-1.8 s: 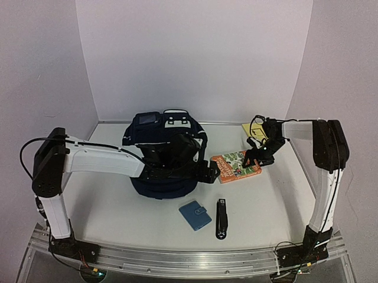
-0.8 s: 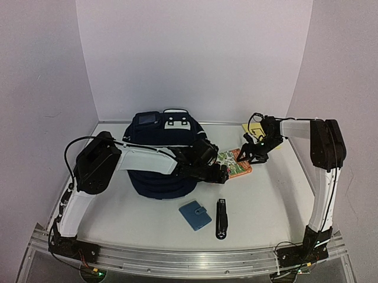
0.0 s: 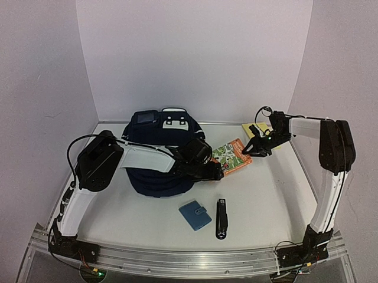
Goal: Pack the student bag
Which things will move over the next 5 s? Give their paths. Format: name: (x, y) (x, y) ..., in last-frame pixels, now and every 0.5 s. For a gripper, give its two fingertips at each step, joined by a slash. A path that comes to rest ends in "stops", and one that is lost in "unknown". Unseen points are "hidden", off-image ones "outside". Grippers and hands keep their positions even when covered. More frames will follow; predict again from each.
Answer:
orange paperback book: (229, 157) (226, 156) (228, 157) (230, 142) (228, 131) (221, 129) (211, 128) (194, 142) (171, 157) (158, 165) (154, 167)
robot's left gripper: (206, 178)/(222, 176) (204, 178)/(220, 176) (201, 176)/(221, 177) (213, 165)/(229, 158) (219, 153)/(230, 139) (214, 140)/(218, 128) (207, 133)/(208, 129) (193, 131)/(196, 128) (160, 163)/(164, 160) (148, 169)/(152, 167) (146, 168)/(150, 165)
robot's right gripper: (243, 153)/(247, 155) (243, 155)/(244, 155) (245, 155)/(246, 156) (250, 146)/(252, 148) (251, 132)/(252, 134) (242, 134)/(243, 136) (234, 135)/(235, 138) (223, 120)/(232, 126) (193, 137)/(204, 131) (181, 131)/(195, 132) (184, 129)/(187, 132)

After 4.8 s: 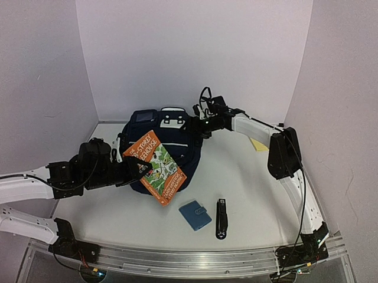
navy backpack: (162, 150) (161, 147) (188, 141) (188, 141) (188, 141) (188, 141) (189, 141) (189, 144) (190, 146) stops
orange paperback book: (155, 167) (154, 166) (158, 170) (156, 175) (153, 176) (154, 177) (162, 177) (183, 169) (192, 150) (186, 139) (188, 141)
robot's left gripper: (147, 168)/(151, 166) (146, 168)/(150, 165) (150, 171)/(154, 169) (147, 175)/(150, 171) (143, 178)/(146, 174) (144, 178)/(147, 174) (151, 177)/(154, 173) (185, 163)/(187, 160) (175, 150)/(175, 145) (176, 140)/(177, 135) (178, 143)/(182, 130)
robot's right gripper: (182, 130)/(193, 134) (190, 130)/(190, 131) (215, 122)/(220, 131) (214, 123)/(227, 118) (186, 154)/(193, 137) (191, 154)/(195, 144) (190, 138)/(191, 138) (190, 123)/(190, 122) (192, 120)/(192, 119) (191, 123)/(191, 122) (191, 124)/(192, 123)

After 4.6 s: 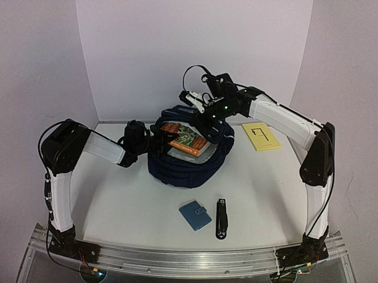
yellow book: (261, 136) (261, 136) (261, 136) (261, 136) (261, 136) (261, 136) (261, 136) (261, 136) (261, 136) (259, 137) (258, 146)
robot's left gripper: (177, 140)/(178, 135) (178, 143)/(182, 130) (176, 151)/(180, 141) (180, 143)/(181, 137) (172, 147)/(180, 126) (154, 147)/(165, 126) (152, 145)/(164, 125) (151, 147)/(163, 128) (151, 149)/(165, 129) (150, 147)/(163, 128) (146, 146)/(159, 127)
robot's right gripper: (191, 123)/(191, 123) (191, 124)/(192, 124) (191, 124)/(191, 123) (190, 125)/(191, 124) (189, 123)/(190, 122) (182, 135)/(188, 128) (234, 117)/(249, 115) (256, 134)/(271, 135) (260, 135)/(276, 136) (259, 137)/(273, 138) (261, 154)/(273, 153)

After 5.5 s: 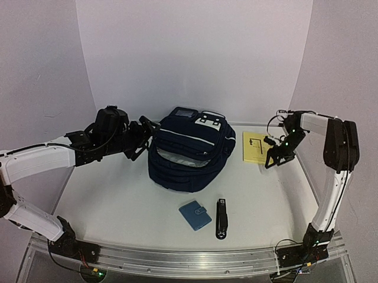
yellow book: (258, 147) (258, 147) (258, 147) (255, 150) (248, 158) (243, 163) (242, 163) (242, 163) (241, 163) (239, 161) (236, 160)
robot's left gripper: (145, 147)/(159, 128) (145, 148)/(159, 130) (145, 151)/(159, 133) (142, 153)/(156, 135) (155, 155)/(173, 142) (189, 162)/(207, 156) (191, 160)/(210, 157) (225, 154)/(244, 170) (227, 160)/(241, 179) (228, 162)/(239, 183) (232, 159)/(241, 179)
robot's right gripper: (267, 167)/(278, 165) (257, 125)/(270, 126) (254, 129)/(268, 130) (253, 134)/(265, 135) (258, 153)/(268, 154) (259, 166)/(264, 167) (260, 159)/(261, 159) (260, 149)/(261, 150) (257, 160)/(267, 165) (255, 162)/(262, 167) (253, 153)/(259, 158)

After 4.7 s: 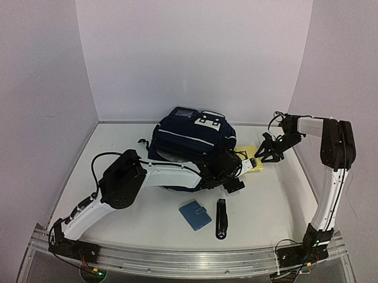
yellow book: (238, 160) (235, 160) (237, 159) (241, 158) (234, 147) (229, 143) (226, 131) (223, 129) (223, 132) (230, 119) (236, 106)
robot's left gripper: (231, 161)/(240, 182) (232, 159)/(238, 176) (236, 165)/(237, 168) (242, 166)/(243, 169) (239, 142)/(242, 144) (226, 147)/(228, 151) (228, 132)/(230, 136) (228, 127)/(229, 131) (228, 143)/(228, 145) (228, 141)/(228, 143) (220, 134)/(225, 152)
robot's right gripper: (255, 157)/(261, 161) (252, 151)/(257, 156) (252, 137)/(259, 144) (261, 105)/(273, 114) (268, 96)/(279, 104) (267, 109)/(277, 120) (272, 100)/(282, 115) (262, 111)/(269, 130) (248, 118)/(255, 136) (239, 128)/(240, 133) (247, 115)/(247, 117)

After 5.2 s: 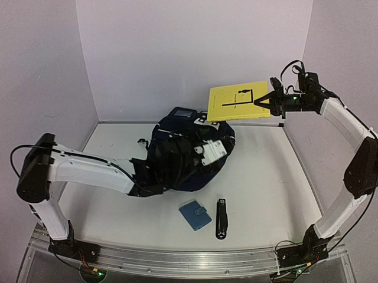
navy backpack: (191, 149) (191, 149) (191, 149) (191, 149) (191, 149) (191, 149) (191, 149) (195, 148) (220, 147) stops
yellow book: (239, 101) (230, 110) (221, 120) (213, 130) (201, 134) (180, 132) (166, 124) (159, 135) (161, 141) (159, 145) (153, 147)
robot's left gripper: (207, 131)/(220, 154) (166, 131)/(179, 132) (184, 138)/(187, 132) (188, 136)/(187, 131) (185, 139)/(185, 138) (160, 132)/(160, 130) (148, 132)/(149, 130) (144, 139)/(145, 137) (147, 145)/(148, 143) (146, 149)/(147, 147) (137, 150)/(138, 148)
robot's right gripper: (255, 104)/(255, 105) (250, 113)/(251, 115) (241, 121)/(241, 122) (232, 129)/(232, 131) (226, 125)/(225, 132) (234, 109)/(242, 116) (229, 137)/(237, 143) (239, 140)/(239, 140) (260, 138)/(267, 144) (239, 116)/(253, 114) (207, 149)/(219, 131)

